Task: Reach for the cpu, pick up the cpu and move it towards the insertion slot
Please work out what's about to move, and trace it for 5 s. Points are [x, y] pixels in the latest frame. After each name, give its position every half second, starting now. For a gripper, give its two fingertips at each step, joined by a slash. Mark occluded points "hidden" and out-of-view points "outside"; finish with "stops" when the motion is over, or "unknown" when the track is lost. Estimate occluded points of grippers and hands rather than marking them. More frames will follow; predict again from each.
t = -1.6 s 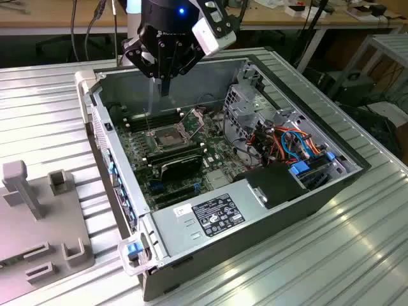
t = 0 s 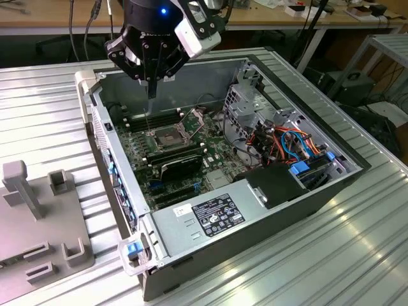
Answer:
gripper: [152, 100]/[152, 100] [144, 101]/[144, 101] [140, 102]/[140, 102] [135, 103]/[135, 103] [131, 104]/[130, 104] [125, 105]/[124, 105] [117, 107]/[117, 107] [107, 109]/[107, 109] [101, 110]/[101, 110] [96, 111]/[95, 111] [91, 112]/[91, 112]

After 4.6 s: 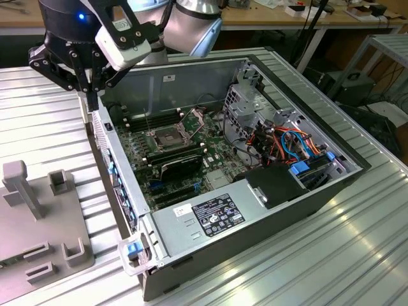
gripper: [95, 112]/[94, 112] [89, 113]/[89, 113] [82, 114]/[82, 114] [76, 116]/[75, 116] [67, 118]/[67, 118] [62, 119]/[62, 119] [57, 120]/[57, 120] [52, 121]/[52, 121] [44, 123]/[44, 123] [36, 126]/[35, 126] [30, 129]/[30, 129]

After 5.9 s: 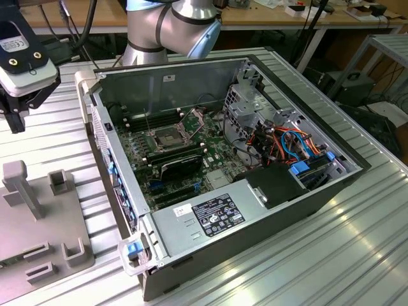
gripper: [23, 132]/[23, 133] [19, 134]/[19, 134] [11, 136]/[10, 136] outside outside outside outside outside outside outside outside

